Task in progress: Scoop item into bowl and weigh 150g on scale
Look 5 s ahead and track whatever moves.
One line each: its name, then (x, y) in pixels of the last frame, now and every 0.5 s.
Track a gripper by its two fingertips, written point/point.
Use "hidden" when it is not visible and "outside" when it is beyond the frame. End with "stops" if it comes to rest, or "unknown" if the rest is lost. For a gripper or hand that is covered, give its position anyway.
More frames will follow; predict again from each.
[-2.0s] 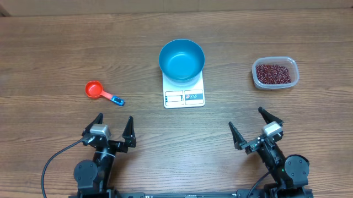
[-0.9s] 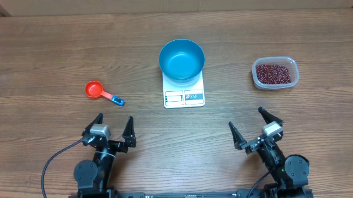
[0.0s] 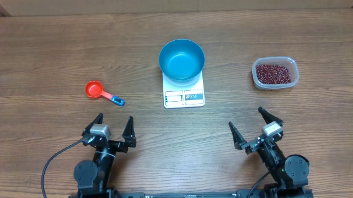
robot's left gripper: (103, 114)/(131, 117) (103, 114)/(131, 117) (101, 115)/(129, 117) (102, 115)/(129, 116) (88, 108)/(118, 106) (82, 91)/(111, 81) (84, 88)/(113, 77) (86, 86)/(114, 75) (89, 100)/(109, 81) (97, 110)/(112, 89) (101, 108)/(113, 87)

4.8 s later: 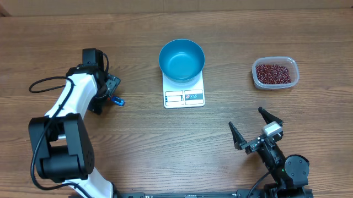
red measuring scoop with blue handle tip: (104, 93) (104, 93) (104, 93) (103, 94) (103, 94) (110, 88) (120, 79) (144, 77) (174, 85) (178, 87) (180, 87)
robot's left gripper: (99, 108)/(112, 87) (102, 108)/(114, 88) (104, 103)/(110, 92) (105, 100)/(108, 95) (106, 99)/(107, 96) (108, 101)/(109, 98) (110, 83)/(112, 81) (151, 78)/(153, 76) (176, 86)/(179, 84) (181, 88)/(183, 86) (182, 89)/(184, 86)
robot's right gripper: (231, 122)/(258, 108) (231, 122)/(258, 108) (231, 122)/(258, 108) (231, 122)/(258, 108) (231, 122)/(258, 108) (231, 122)/(258, 108) (231, 122)/(258, 108) (231, 123)/(257, 108) (224, 131)/(244, 114) (230, 125)/(237, 121) (229, 126)/(235, 121)

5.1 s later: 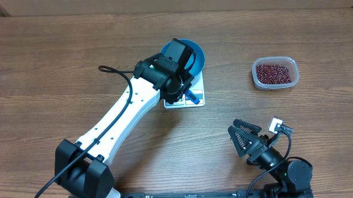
robot's right gripper: (230, 127)/(235, 120) (225, 119)/(235, 112) (209, 108)/(220, 100) (193, 99)/(202, 95) (190, 94)/(197, 92) (190, 93)/(196, 91) (191, 92)/(196, 91) (189, 93)/(194, 92) stops

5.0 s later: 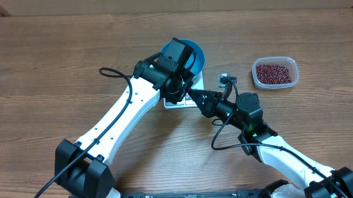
red measuring scoop with blue handle tip: (180, 87) (183, 86) (197, 84) (227, 80) (244, 79) (254, 80) (255, 84) (256, 86) stops
robot's left gripper: (186, 89)/(187, 86) (181, 95)/(194, 79) (178, 72)/(199, 64) (162, 71)/(193, 71) (171, 78)/(201, 83) (171, 86)/(199, 90) (187, 91)/(188, 91) (190, 89)/(190, 89) (188, 94)/(188, 94) stops
robot's right gripper: (191, 92)/(192, 92) (192, 92)/(193, 92) (207, 90)/(207, 90) (236, 91)/(236, 91) (258, 85)/(258, 85) (259, 88)/(259, 88) (262, 90)/(262, 90) stops

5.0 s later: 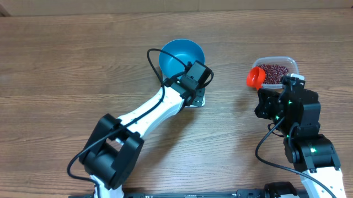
robot's left gripper: (191, 94)/(191, 94) (187, 93)/(187, 93) (188, 94)/(188, 94) (188, 95)/(188, 95) (188, 95)/(188, 95) (187, 89)/(187, 89) (168, 94)/(168, 94) (148, 91)/(171, 98) (145, 89)/(172, 102) stops

